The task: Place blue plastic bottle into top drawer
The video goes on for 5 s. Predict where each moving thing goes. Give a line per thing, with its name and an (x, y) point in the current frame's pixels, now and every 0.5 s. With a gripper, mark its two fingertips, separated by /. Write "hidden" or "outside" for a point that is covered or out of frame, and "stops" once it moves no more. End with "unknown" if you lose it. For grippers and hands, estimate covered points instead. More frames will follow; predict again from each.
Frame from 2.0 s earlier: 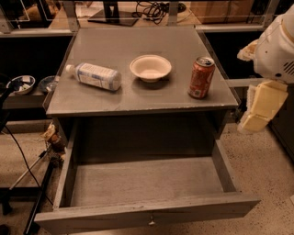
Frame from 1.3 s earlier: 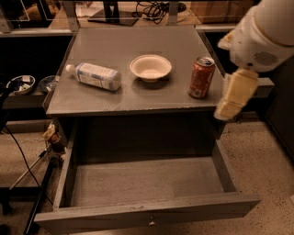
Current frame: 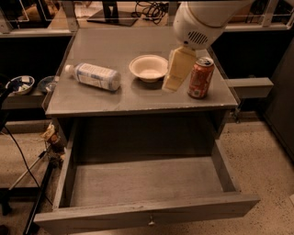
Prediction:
robot gripper: (168, 90)/(177, 38) (160, 89)/(169, 40) (145, 87)/(153, 42) (135, 84)/(142, 43) (130, 78)/(136, 41) (122, 79)/(128, 43) (114, 80)/(120, 45) (111, 81)/(116, 46) (107, 83)/(112, 48) (105, 84)/(111, 50) (104, 85)/(110, 53)

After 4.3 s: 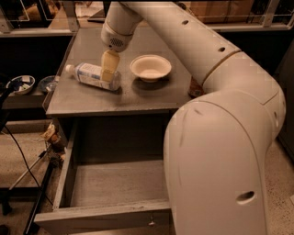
plastic bottle with blue and white label: (96, 76) (96, 76) (96, 76) (95, 76) (94, 75) (92, 75) (91, 74) (92, 71) (95, 63) (94, 60) (94, 65)
robot gripper: (105, 83)/(111, 49) (105, 84)/(111, 52) (103, 86)/(110, 54) (102, 89)/(109, 59) (101, 90)/(108, 61) (102, 87)/(107, 67) (102, 85)/(106, 69) (103, 83)/(107, 66) (107, 76)/(111, 57) (107, 74)/(112, 55) (106, 81)/(112, 61)

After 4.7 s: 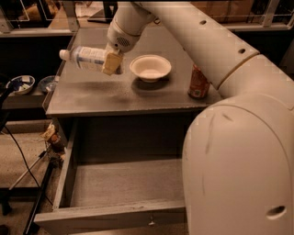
plastic bottle with blue and white label: (94, 60) (93, 68) (93, 77) (101, 84) (108, 92) (113, 107) (111, 110) (109, 124) (106, 136) (105, 146) (104, 156)
robot gripper: (107, 74)/(112, 54) (105, 84)/(112, 64) (104, 95)/(113, 75) (112, 104)/(121, 83) (119, 114)/(129, 92) (122, 130)/(133, 108) (119, 133)/(130, 112) (118, 146)/(127, 126) (116, 156)/(125, 137) (115, 166)/(124, 147) (114, 175)/(122, 157)

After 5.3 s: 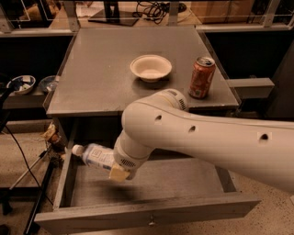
plastic bottle with blue and white label: (106, 161) (111, 170) (117, 171) (129, 171) (142, 171) (145, 170) (147, 168) (148, 169) (151, 171) (150, 171) (149, 175)
robot gripper: (114, 180)/(123, 163) (119, 189)/(127, 172) (125, 189)/(133, 173) (137, 189)/(145, 173) (149, 189)/(157, 174) (151, 186)/(160, 172) (151, 184)/(160, 170) (152, 185)/(160, 171) (153, 187)/(161, 173) (152, 187)/(160, 173) (150, 189)/(162, 169)

